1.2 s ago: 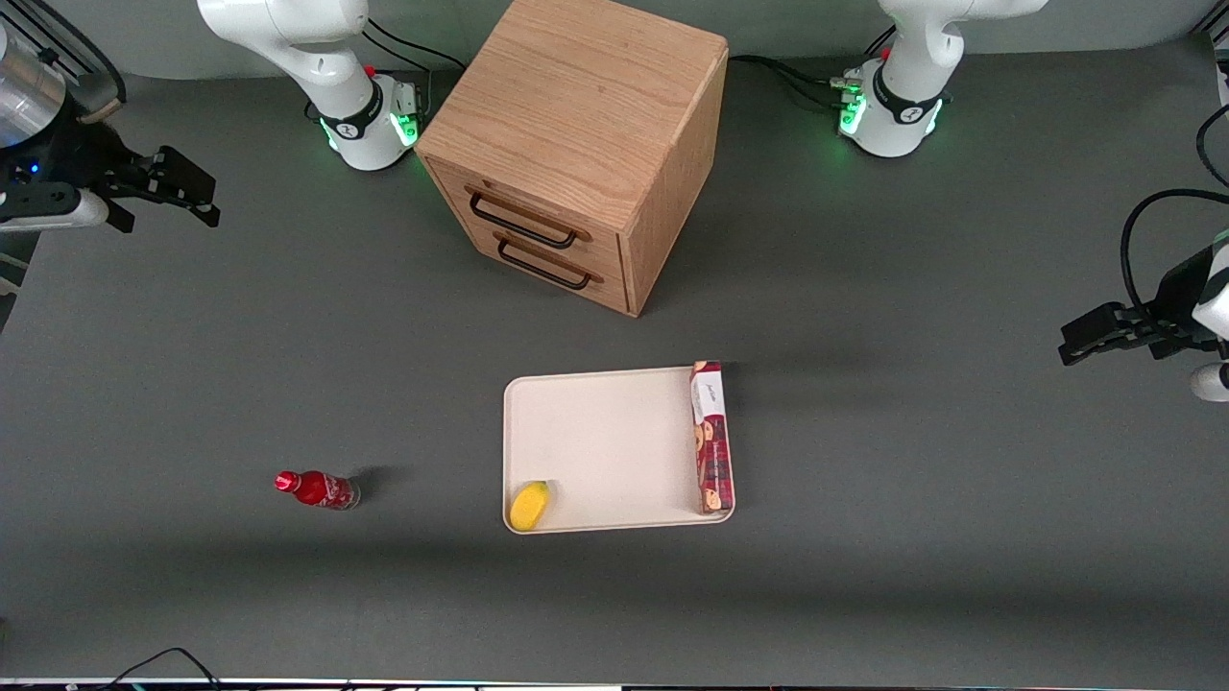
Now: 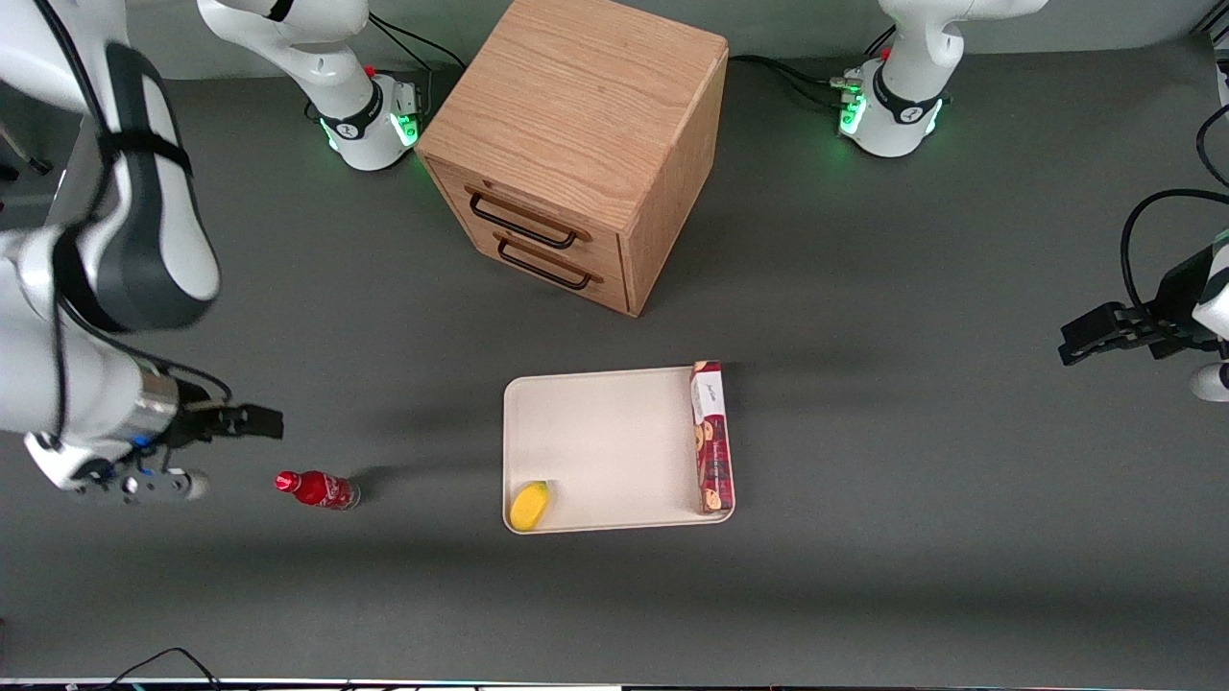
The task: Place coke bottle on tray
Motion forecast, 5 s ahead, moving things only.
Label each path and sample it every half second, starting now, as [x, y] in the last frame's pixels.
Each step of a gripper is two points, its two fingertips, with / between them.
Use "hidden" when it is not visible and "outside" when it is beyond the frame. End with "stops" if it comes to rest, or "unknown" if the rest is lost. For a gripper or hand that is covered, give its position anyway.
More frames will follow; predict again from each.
red coke bottle: [319, 489] [319, 489] [318, 487] [311, 446] [304, 406] [303, 366] [446, 368] [523, 408] stops
left gripper: [280, 432]/[280, 417] [304, 464]/[306, 448] [325, 490]/[329, 475] [306, 448]/[309, 427] [287, 406]/[290, 380] [274, 364]/[277, 334] [429, 368]/[438, 346] [526, 410]/[531, 393] [506, 390]/[513, 370] [421, 299]/[429, 273] [309, 236]/[314, 204]

